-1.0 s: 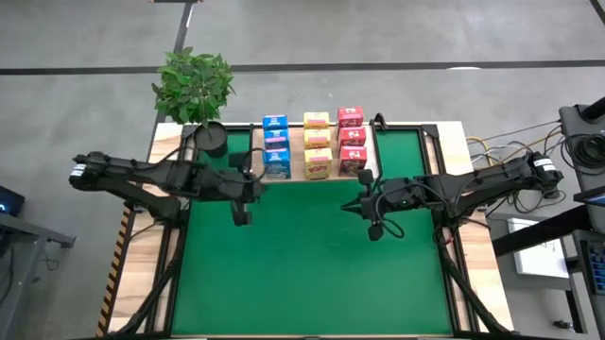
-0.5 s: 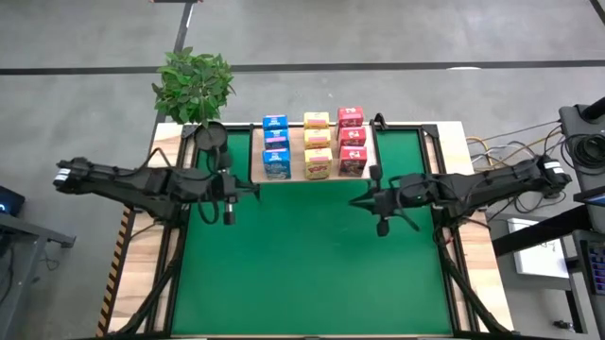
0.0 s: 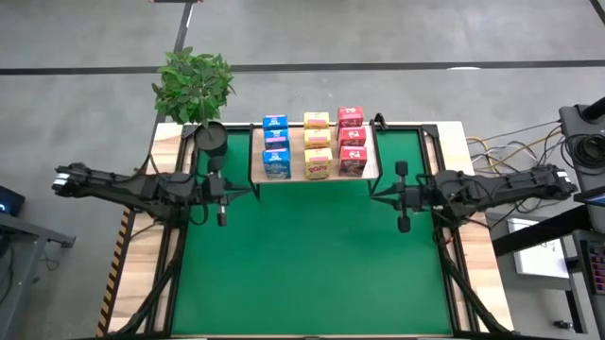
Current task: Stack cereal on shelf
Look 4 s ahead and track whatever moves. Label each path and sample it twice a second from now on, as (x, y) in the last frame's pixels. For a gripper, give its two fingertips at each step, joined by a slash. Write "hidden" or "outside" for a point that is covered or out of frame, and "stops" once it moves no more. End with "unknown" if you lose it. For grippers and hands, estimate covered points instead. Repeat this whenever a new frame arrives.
robot's left gripper: (251, 188)/(251, 188) (244, 188)/(244, 188) (238, 188)/(238, 188) stops
robot's right gripper: (369, 197)/(369, 197) (388, 194)/(388, 194) (389, 193)/(389, 193) (381, 205)/(381, 205) stops

